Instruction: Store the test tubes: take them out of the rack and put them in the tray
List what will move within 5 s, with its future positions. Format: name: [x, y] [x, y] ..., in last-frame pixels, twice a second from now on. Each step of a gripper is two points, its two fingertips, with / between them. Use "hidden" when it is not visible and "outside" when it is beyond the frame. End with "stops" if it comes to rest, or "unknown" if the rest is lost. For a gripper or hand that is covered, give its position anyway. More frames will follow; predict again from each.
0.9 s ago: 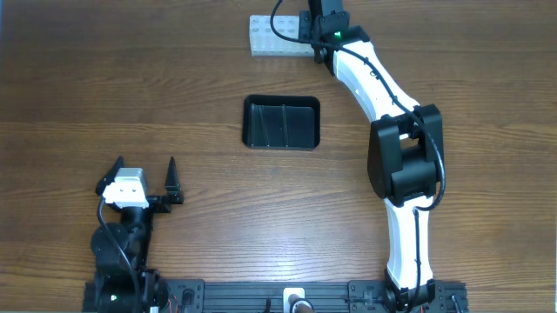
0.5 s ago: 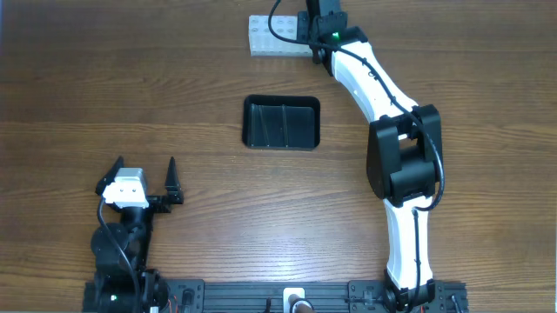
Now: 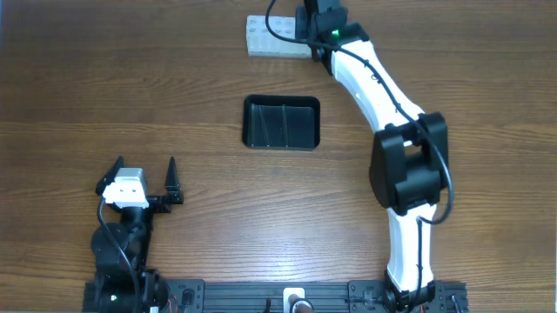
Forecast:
clear test tube: hidden hidden [309, 92] [296, 122] [294, 126] [296, 127] [302, 127] [311, 129] stops
right gripper: [309, 29]/[316, 29] [333, 19]/[340, 19] [306, 81]/[313, 81] [292, 110]/[299, 110] [289, 114]/[302, 117] [315, 82]/[338, 85] [361, 43]/[394, 43] [398, 82]/[440, 70] [393, 134]/[448, 140] [390, 150]/[443, 155] [394, 156]/[447, 160]

